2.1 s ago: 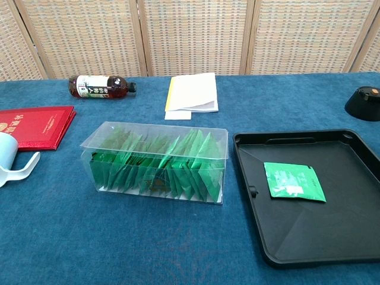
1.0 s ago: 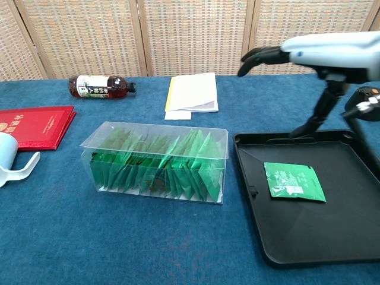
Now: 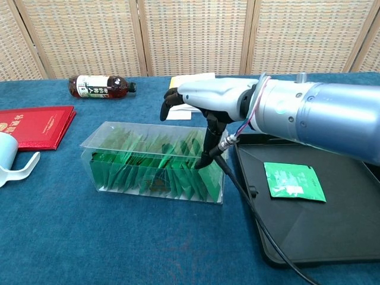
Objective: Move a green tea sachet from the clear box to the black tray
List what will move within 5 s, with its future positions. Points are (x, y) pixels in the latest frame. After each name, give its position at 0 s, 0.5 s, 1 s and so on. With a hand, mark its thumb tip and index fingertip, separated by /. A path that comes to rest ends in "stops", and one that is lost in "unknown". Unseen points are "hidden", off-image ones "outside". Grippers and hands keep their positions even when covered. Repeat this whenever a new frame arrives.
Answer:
clear hinged box lid: (158, 140) (156, 130) (156, 112) (161, 101) (163, 106) stops
right robot hand: (195, 167)/(162, 120) (186, 149)/(161, 115) (179, 113)/(164, 92) (184, 91)/(174, 73) (193, 96)/(185, 82) (180, 102)/(167, 91) (175, 142)/(161, 135) (169, 154)/(157, 147) (171, 157)/(159, 151) (175, 160)/(163, 154) (174, 158)/(163, 153)

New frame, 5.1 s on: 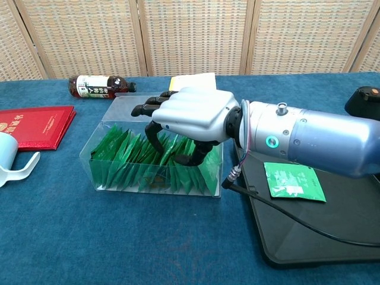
green tea sachet: (171, 160) (171, 160) (173, 160) (176, 159) (180, 158) (185, 157) stops
right robot hand: (174, 158)/(163, 153) (173, 155)/(164, 150) (177, 153)/(170, 149) (181, 151)/(175, 147) (186, 148)/(182, 144) (192, 144)/(189, 140) (195, 140)/(192, 137) (191, 144)/(188, 141) (189, 144)/(188, 141) (190, 145)/(189, 142) (186, 144)/(186, 141)

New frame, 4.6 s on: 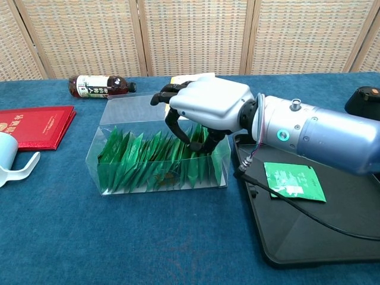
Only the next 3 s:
green tea sachet: (185, 157) (184, 156) (187, 138) (193, 111) (222, 81) (299, 107) (329, 166)
right robot hand: (189, 145)/(189, 143) (185, 144)/(185, 141) (185, 126)/(186, 123) (194, 97)/(195, 93) (232, 65)/(233, 60) (316, 96)/(318, 92) (370, 119)/(371, 104)

